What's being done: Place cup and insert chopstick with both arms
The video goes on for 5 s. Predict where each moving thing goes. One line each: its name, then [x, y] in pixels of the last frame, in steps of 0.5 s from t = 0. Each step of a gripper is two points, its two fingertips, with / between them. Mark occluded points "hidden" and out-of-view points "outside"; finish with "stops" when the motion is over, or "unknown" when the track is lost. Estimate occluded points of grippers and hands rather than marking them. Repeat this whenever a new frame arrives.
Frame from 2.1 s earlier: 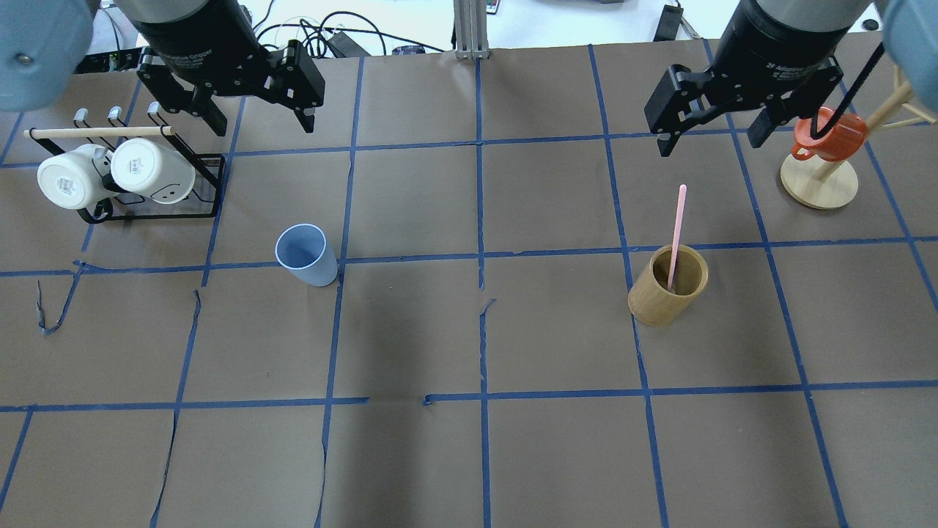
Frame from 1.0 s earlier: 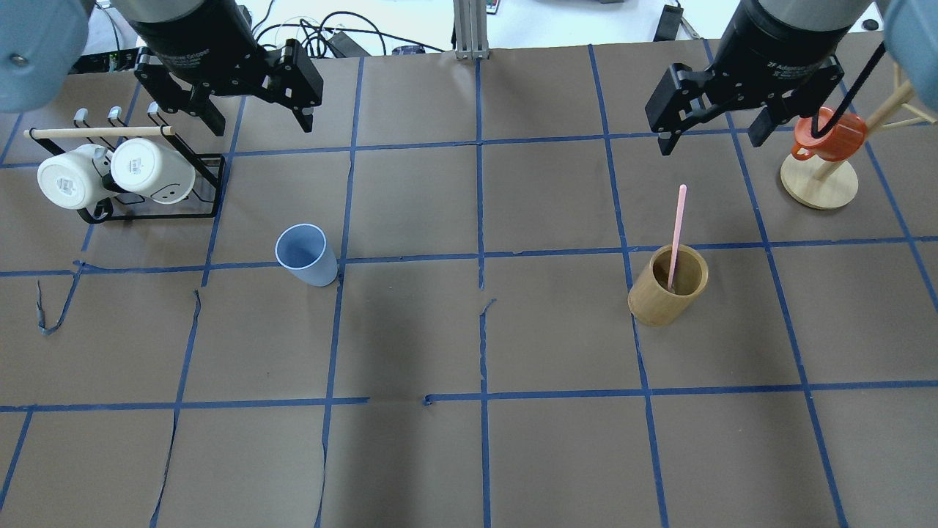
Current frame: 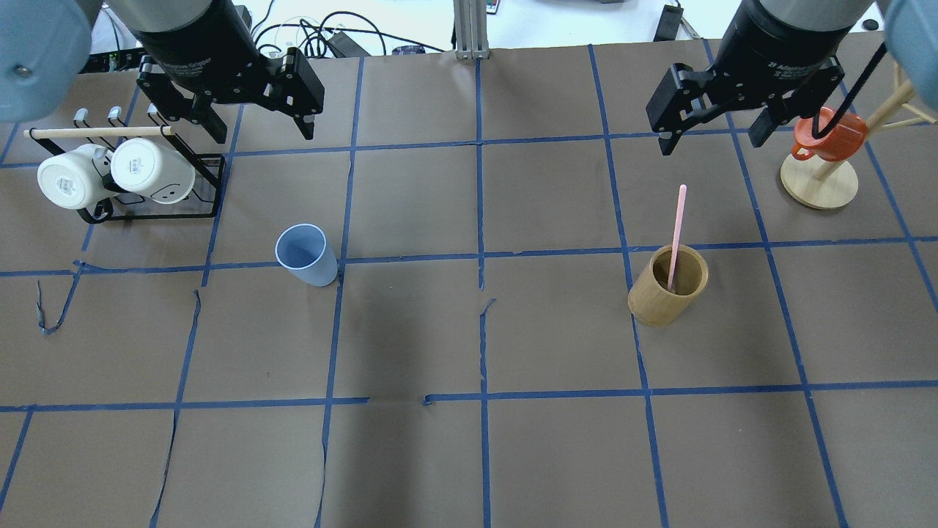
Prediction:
light blue cup: [306, 255] [306, 255] [306, 255] [306, 255] [306, 255] [306, 255] [312, 254] [352, 246] [393, 237] [428, 237] [455, 253]
robot's left gripper: [227, 136]/[307, 132] [227, 137]/[307, 133] [227, 137]/[307, 132] [238, 146]/[313, 142] [282, 198]/[343, 197] [300, 237]/[355, 235] [317, 245]/[346, 245] [331, 239]/[334, 239] [384, 218]/[386, 217] [463, 228]/[466, 228] [490, 251]/[492, 251]
robot's right gripper: [666, 148]/[749, 141] [661, 150]/[742, 144] [661, 149]/[742, 143] [653, 156]/[728, 150] [646, 179]/[711, 170] [643, 215]/[704, 206] [652, 220]/[699, 211] [675, 216]/[698, 213] [678, 215]/[692, 213] [675, 214]/[682, 214] [679, 202]/[685, 201]

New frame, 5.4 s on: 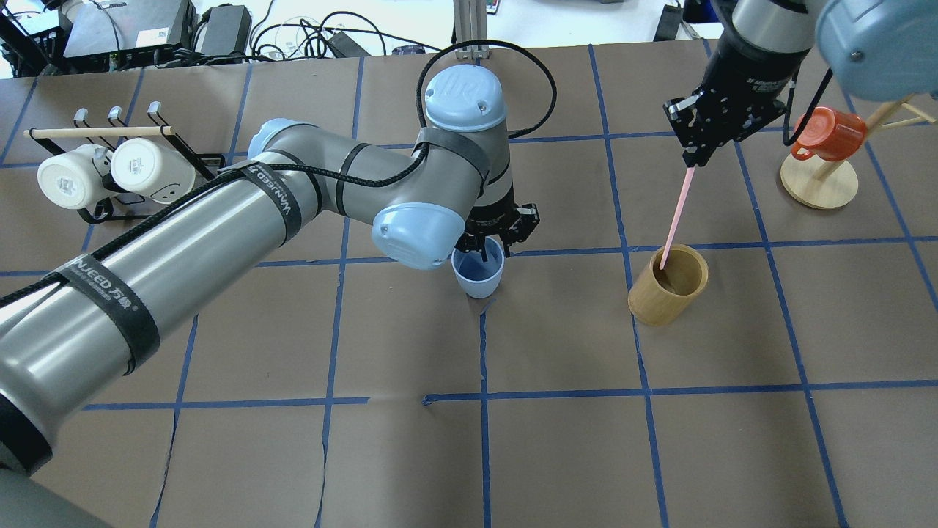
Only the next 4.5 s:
pink chopstick: [677, 213] [673, 177] [597, 161] [492, 177] [481, 208] [480, 224] [483, 228] stops
robot's left gripper: [486, 253]/[502, 250] [437, 221]/[495, 210] [341, 182]/[413, 173] [248, 172]/[324, 162] [226, 172]/[302, 162] [217, 195]/[296, 185] [213, 183]/[291, 174] stops
robot's right gripper: [690, 162]/[696, 162] [692, 121]/[699, 120] [587, 96]/[594, 96] [487, 136]/[494, 136] [479, 178]/[486, 178] [483, 200]/[489, 200] [474, 194]/[501, 194] [510, 125]/[571, 125] [626, 150]/[695, 140] [642, 166]/[708, 154]

